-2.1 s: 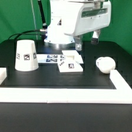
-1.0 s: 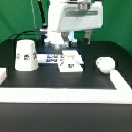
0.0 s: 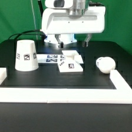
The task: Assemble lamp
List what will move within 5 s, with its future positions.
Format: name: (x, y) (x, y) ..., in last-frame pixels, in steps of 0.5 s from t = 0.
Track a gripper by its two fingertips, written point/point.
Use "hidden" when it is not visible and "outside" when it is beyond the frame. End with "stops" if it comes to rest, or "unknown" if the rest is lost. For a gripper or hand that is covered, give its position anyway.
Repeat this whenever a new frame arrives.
white square lamp base: (70, 62) (70, 62) (70, 62) (70, 62) (70, 62) (70, 62) (70, 62) (70, 63) (74, 66) (79, 70) (78, 70)
gripper: (63, 47)/(83, 46) (60, 48)/(80, 48) (59, 49)/(79, 49) (60, 50)/(80, 50) (60, 52)/(79, 51) (59, 55)/(78, 55) (62, 56)/(76, 55) (62, 56)/(77, 55) (66, 60)/(82, 59) (70, 63)/(86, 62) (70, 63)/(86, 62)

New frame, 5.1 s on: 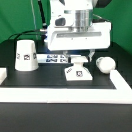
white square lamp base: (78, 70) (85, 74) (91, 78) (95, 80) (98, 81) (103, 82) (105, 83) stops
gripper: (70, 63)/(86, 62) (73, 64)/(90, 63) (83, 71)/(101, 70) (86, 74)/(105, 72) (90, 75)/(109, 74) (97, 78)/(116, 76) (94, 78)/(118, 76) (91, 73)/(115, 71) (90, 63)/(114, 62) (94, 62)/(117, 60) (99, 61)/(121, 59)

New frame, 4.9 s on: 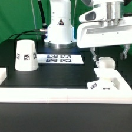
white lamp bulb: (106, 65) (106, 65) (106, 65) (106, 65) (106, 65) (106, 65) (106, 65) (106, 65) (105, 65) (105, 65) (101, 52)
gripper: (99, 61)/(121, 59) (99, 62)/(121, 60) (101, 63)/(122, 61) (100, 62)/(120, 61) (100, 61)/(120, 60) (99, 62)/(118, 61) (97, 65)/(117, 64) (96, 66)/(115, 66) (98, 66)/(113, 66) (97, 66)/(113, 65) (92, 54)/(109, 53)

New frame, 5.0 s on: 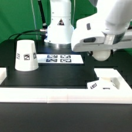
white lamp bulb: (101, 52) (102, 51) (102, 50) (103, 48) (105, 47) (106, 42) (106, 42) (109, 39) (109, 43) (109, 46) (111, 50)
gripper: (92, 54)/(109, 53) (93, 54)/(110, 53) (92, 53)/(110, 51) (93, 50)/(113, 49) (95, 46)/(115, 44) (96, 41)/(117, 39) (96, 40)/(116, 38) (99, 37)/(121, 35) (98, 40)/(120, 39) (99, 43)/(120, 41) (100, 46)/(121, 45)

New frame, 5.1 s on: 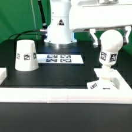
white lamp bulb: (111, 50) (110, 52) (109, 54) (108, 55) stops
gripper: (101, 47)/(122, 46) (102, 49)/(122, 48) (100, 52)/(121, 51) (99, 52)/(122, 51) (97, 51)/(122, 50) (97, 46)/(123, 45) (94, 51)/(119, 49) (97, 50)/(122, 47) (96, 52)/(121, 48) (99, 52)/(119, 49) (99, 52)/(120, 49)

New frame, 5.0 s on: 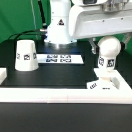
gripper: (99, 52)/(120, 49) (99, 51)/(122, 51) (101, 49)/(122, 53) (102, 49)/(120, 54) (99, 49)/(123, 53) (96, 51)/(124, 51) (96, 53)/(121, 49) (98, 54)/(120, 49) (100, 53)/(118, 49) (96, 53)/(118, 51) (97, 52)/(119, 52)

